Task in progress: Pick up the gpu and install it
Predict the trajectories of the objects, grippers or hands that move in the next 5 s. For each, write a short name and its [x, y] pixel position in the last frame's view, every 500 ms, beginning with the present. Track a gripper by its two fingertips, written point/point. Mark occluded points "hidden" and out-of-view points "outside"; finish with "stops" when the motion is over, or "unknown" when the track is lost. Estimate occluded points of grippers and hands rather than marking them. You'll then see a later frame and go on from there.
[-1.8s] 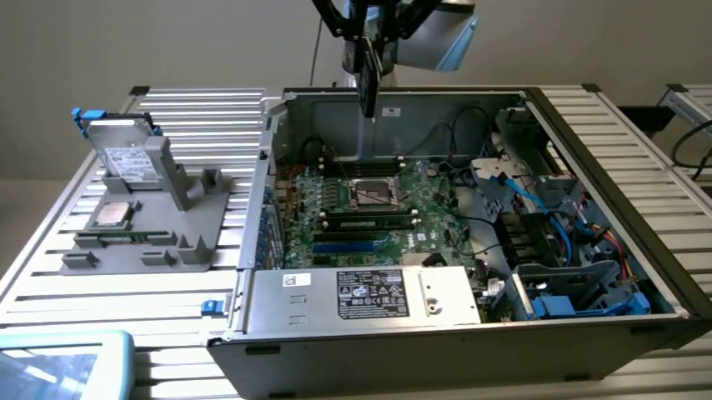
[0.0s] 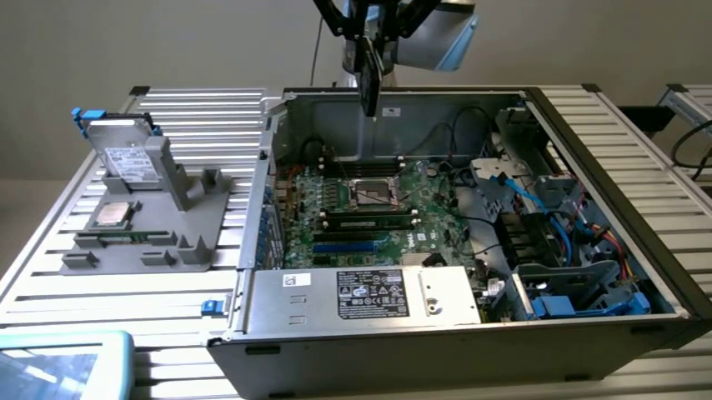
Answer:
graphics card: [368, 69] [367, 69] [365, 69] [363, 69] [361, 69] [359, 69] [356, 70] [355, 71] [353, 71] stops
gripper: [371, 67]/[356, 66] [370, 67]/[355, 67] [368, 67]/[353, 68] [367, 67]/[352, 69] [365, 67]/[351, 70] [363, 68]/[350, 71] [362, 68]/[350, 72] [361, 69]/[349, 73] stops

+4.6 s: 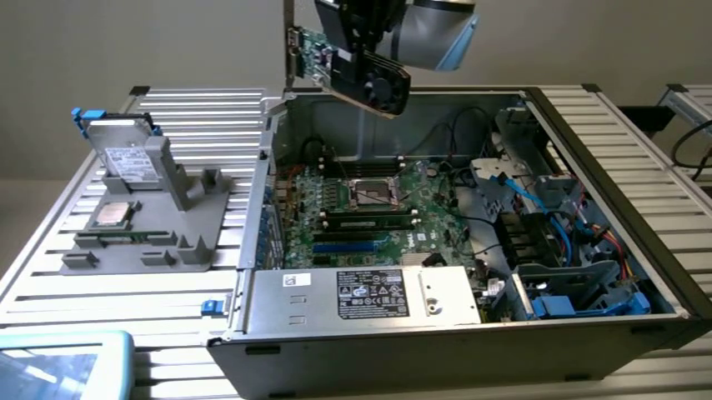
graphics card: [350, 72] [348, 73] [346, 74] [344, 75] [343, 76] [342, 78] [342, 80] [345, 83] [348, 87] stops
gripper: [358, 72]/[349, 77] [357, 73]/[349, 79] [356, 74]/[350, 81] [355, 75]/[350, 82] [355, 76]/[351, 83] [354, 77]/[352, 84] [355, 79]/[354, 86] [360, 80]/[360, 88] [362, 82]/[363, 90] stops

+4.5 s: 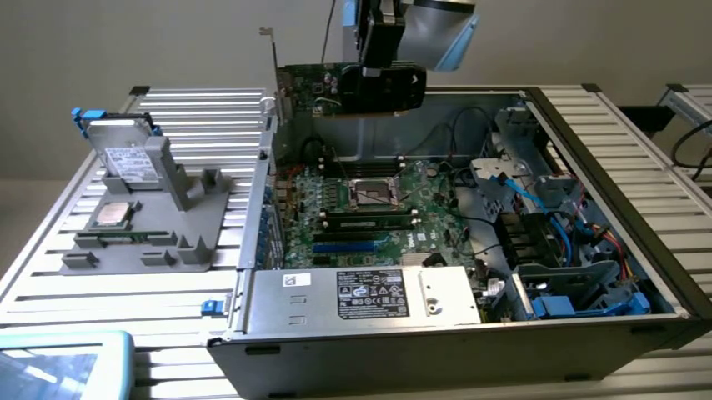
graphics card: [349, 89] [349, 89] [349, 90] [349, 94] [351, 97] [351, 100] [353, 106] [354, 112] [355, 118] [356, 124] [356, 131]
gripper: [363, 85]/[365, 93] [363, 85]/[365, 93] [363, 86]/[365, 94] [364, 89]/[366, 97] [364, 93]/[366, 101] [365, 97]/[366, 105] [368, 101]/[369, 108] [370, 106]/[371, 114] [370, 114]/[371, 122] [370, 120]/[371, 129] [369, 128]/[370, 136]

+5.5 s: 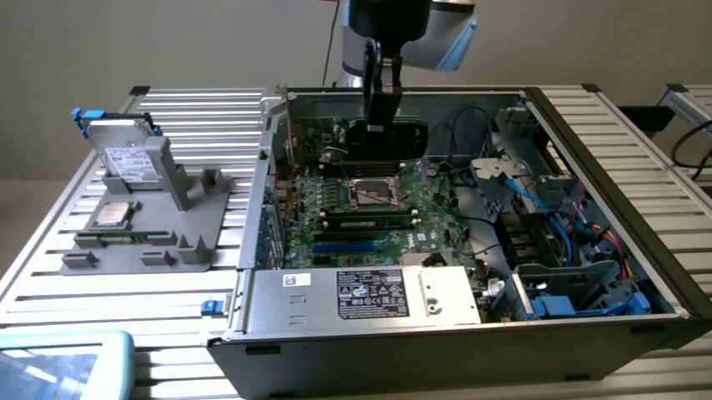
graphics card: [355, 138] [355, 147] [355, 155] [354, 162] [351, 166] [350, 172] [350, 180] [350, 187] [350, 192] [348, 197] [347, 203]
gripper: [369, 136]/[370, 144] [369, 146]/[370, 154] [369, 153]/[370, 162] [368, 159]/[369, 168] [366, 163]/[366, 173] [365, 168]/[366, 177] [365, 176]/[365, 185] [365, 182]/[365, 192] [364, 188]/[365, 197] [363, 193]/[363, 202] [361, 197]/[361, 207]

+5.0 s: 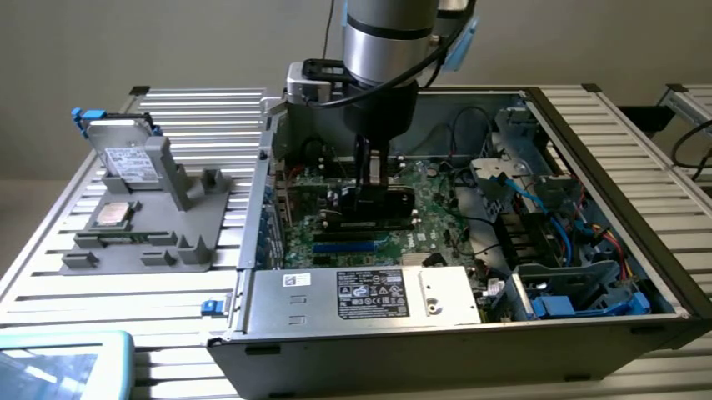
graphics card: [347, 203] [346, 208] [346, 213] [345, 218] [343, 221] [342, 222] [341, 223] [339, 224] stops
gripper: [361, 197]/[361, 207] [360, 202]/[361, 212] [360, 207]/[360, 217] [359, 212]/[359, 222] [357, 216]/[358, 226] [356, 217]/[357, 226] [356, 217]/[356, 227] [354, 218]/[354, 228] stops

